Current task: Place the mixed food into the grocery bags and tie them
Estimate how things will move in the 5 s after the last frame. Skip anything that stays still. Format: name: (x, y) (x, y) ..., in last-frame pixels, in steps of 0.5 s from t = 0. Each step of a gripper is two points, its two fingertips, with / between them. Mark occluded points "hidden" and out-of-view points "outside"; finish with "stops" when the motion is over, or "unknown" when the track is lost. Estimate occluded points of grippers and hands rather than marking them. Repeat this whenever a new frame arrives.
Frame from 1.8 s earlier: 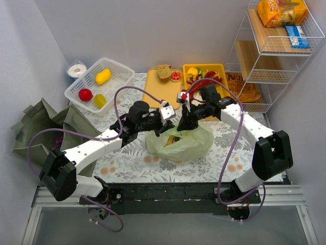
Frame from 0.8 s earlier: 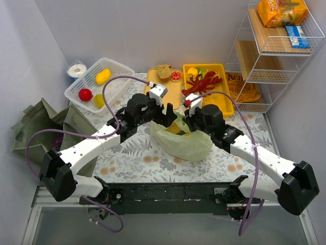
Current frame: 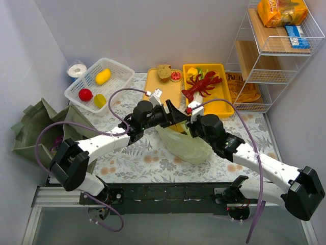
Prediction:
robot's left gripper: (180, 120)/(188, 117) (184, 122)/(189, 120) (186, 122)/(187, 121) (183, 125)/(184, 125) (184, 121)/(184, 121) (183, 121)/(184, 121) (184, 121)/(184, 121) (183, 121)/(184, 121) (169, 115)/(177, 113) (165, 118)/(169, 121) (174, 124)/(177, 127)
robot's right gripper: (186, 122)/(186, 122) (185, 124)/(185, 124) (180, 129)/(186, 124) (189, 108)/(191, 106) (184, 128)/(185, 126) (183, 133)/(185, 128) (180, 132)/(182, 125) (179, 127)/(179, 126) (179, 128)/(179, 128) (180, 129)/(180, 129) (181, 130)/(181, 130)

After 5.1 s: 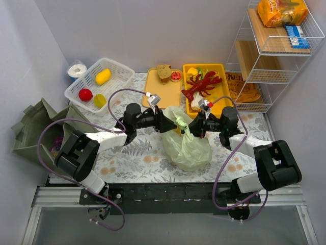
light green plastic bag: (186, 141) (187, 141) (187, 140) (188, 137) (189, 133) (187, 126) (187, 125) (186, 127) (191, 130) (187, 129) (186, 128)
robot's left gripper: (174, 123)/(177, 126) (181, 122)/(183, 125) (180, 121)/(180, 122) (168, 117)/(168, 117) (160, 118)/(160, 119) (153, 120)/(154, 120) (142, 122)/(143, 122) (138, 125)/(138, 125) (144, 127)/(145, 127) (152, 118)/(166, 126) (172, 116)/(187, 124)
robot's right gripper: (181, 131)/(181, 131) (181, 131)/(181, 131) (185, 129)/(185, 129) (197, 123)/(197, 123) (205, 116)/(205, 116) (213, 112)/(213, 112) (219, 118)/(219, 118) (219, 120)/(219, 120) (224, 120)/(224, 120) (214, 116)/(231, 114) (213, 106)/(230, 104)

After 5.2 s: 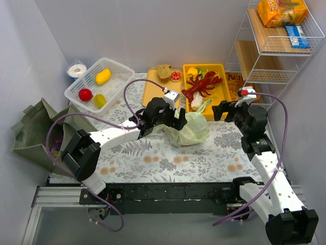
light green plastic bag: (186, 129) (186, 129) (184, 128) (159, 95) (128, 76) (150, 127) (159, 145) (158, 145) (158, 145) (158, 145) (161, 145)
olive green tote bag: (56, 139) (56, 139) (56, 139) (56, 139) (56, 139) (56, 139) (56, 139) (56, 139) (58, 139) (80, 136) (109, 132)
robot's left gripper: (172, 114)/(187, 122) (173, 115)/(186, 123) (180, 124)/(181, 124) (145, 78)/(145, 78) (103, 64)/(104, 63) (154, 125)/(155, 125) (121, 99)/(142, 101) (63, 102)/(86, 93) (65, 117)/(82, 111) (117, 112)/(118, 112) (152, 105)/(153, 105)
robot's right gripper: (213, 106)/(230, 103) (208, 110)/(224, 105) (207, 111)/(222, 106) (204, 111)/(219, 105) (193, 114)/(204, 107) (173, 113)/(183, 101) (176, 115)/(187, 104) (179, 118)/(190, 106) (180, 120)/(191, 108) (180, 122)/(191, 111) (173, 129)/(183, 119)

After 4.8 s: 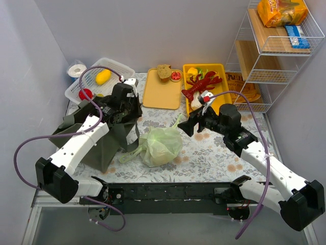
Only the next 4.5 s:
light green plastic bag: (158, 145) (163, 144) (165, 140) (163, 108) (127, 101) (113, 111) (114, 116) stops
olive green tote bag: (95, 134) (117, 130) (114, 129) (113, 127) stops
white plastic basket: (100, 86) (108, 84) stops
red apple: (85, 95) (95, 96) stops
robot's left gripper: (142, 112)/(142, 112) (157, 100)/(158, 100) (131, 82)/(151, 85) (69, 74)/(89, 66) (73, 91)/(89, 81) (76, 91)/(92, 81) (78, 90)/(94, 81) (77, 86)/(94, 79) (68, 76)/(87, 68) (78, 72)/(97, 65)
robot's right gripper: (178, 124)/(188, 114) (167, 140)/(177, 130) (175, 137)/(175, 137) (170, 79)/(170, 79) (120, 89)/(120, 89) (95, 116)/(95, 116) (115, 121)/(115, 121) (109, 124)/(118, 111) (152, 80)/(166, 68) (190, 97)/(209, 89)

